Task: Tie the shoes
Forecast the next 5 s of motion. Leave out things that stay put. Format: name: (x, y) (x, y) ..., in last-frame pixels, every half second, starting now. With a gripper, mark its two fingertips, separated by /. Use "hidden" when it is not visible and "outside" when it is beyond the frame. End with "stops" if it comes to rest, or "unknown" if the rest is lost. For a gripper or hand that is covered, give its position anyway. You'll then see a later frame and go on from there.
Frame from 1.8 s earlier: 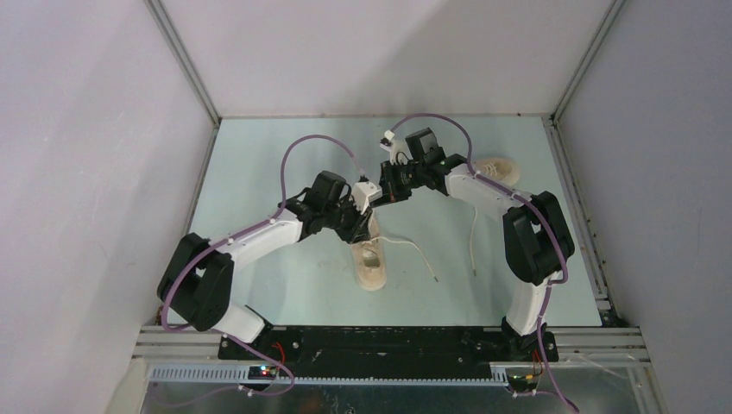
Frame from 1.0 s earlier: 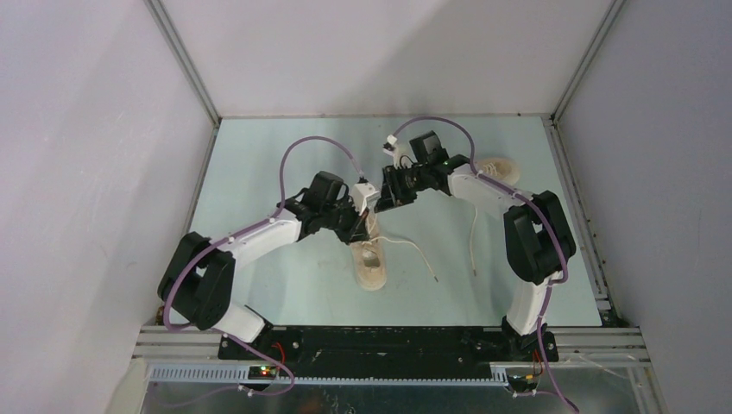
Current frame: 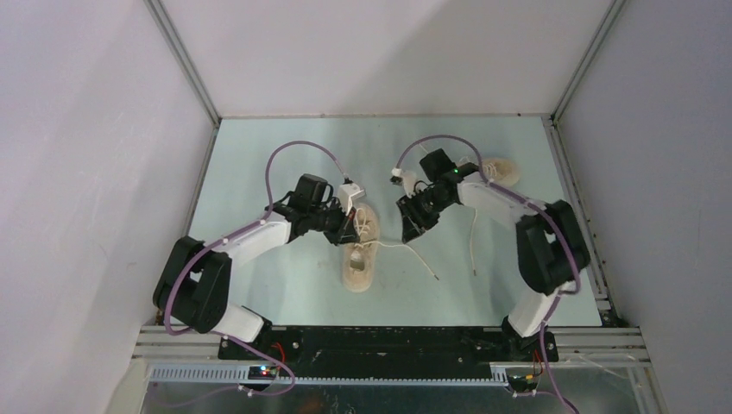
robot's right gripper: (402, 242)/(408, 237) (425, 270)/(430, 259) (427, 244)/(427, 244) (380, 200)/(380, 200) (369, 230)/(369, 230) (372, 268)/(372, 268) (381, 282)/(381, 282) (388, 261)/(390, 255) (370, 246)/(372, 242) (360, 240)/(362, 235) (359, 238)/(359, 238)

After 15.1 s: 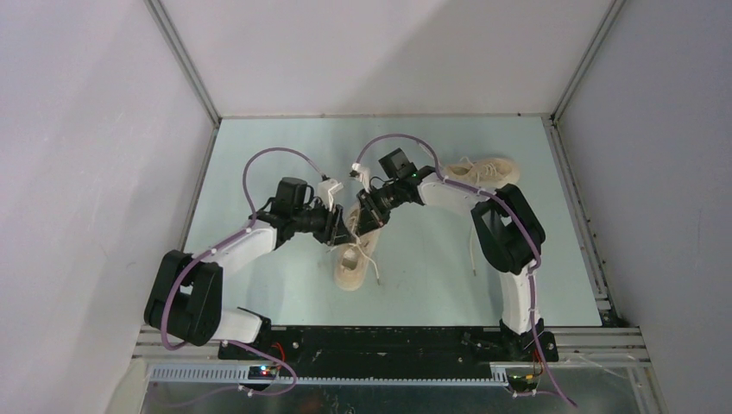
robot's left gripper: (347, 234)/(353, 238) (350, 225)/(358, 225) (359, 221)/(359, 221) (343, 224)/(343, 224) (350, 223)/(357, 222) (358, 220)/(364, 219) (352, 221)/(360, 221) (361, 220)/(363, 219) (359, 224)/(359, 224) (354, 219)/(358, 219) (342, 227)/(349, 229)
robot's right gripper: (356, 234)/(356, 234) (361, 233)/(361, 233) (361, 234)/(361, 234) (372, 232)/(372, 232) (371, 235)/(371, 235) (368, 238)/(368, 238) (363, 241)/(364, 239) (363, 238)/(365, 236) (370, 229)/(371, 227) (359, 235)/(360, 233) (364, 235)/(365, 234)

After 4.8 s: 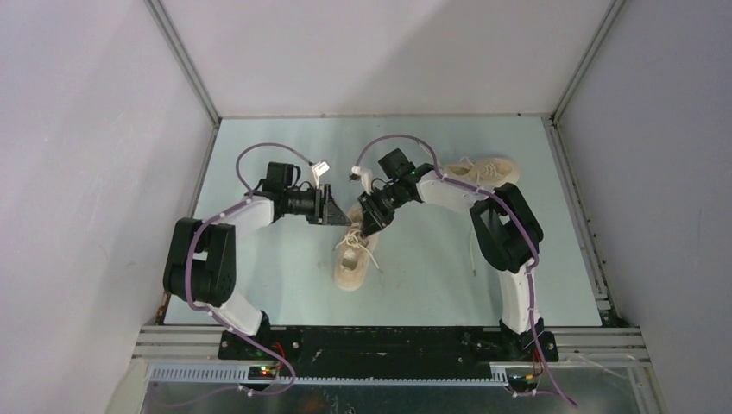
robot's left gripper: (345, 222)/(351, 223) (344, 235)/(351, 239) (348, 235)/(352, 238) (352, 238)/(353, 238) (353, 237)/(353, 237) (352, 236)/(352, 236) (351, 237)/(351, 237) (350, 237)/(350, 237) (346, 235)/(346, 235) stops

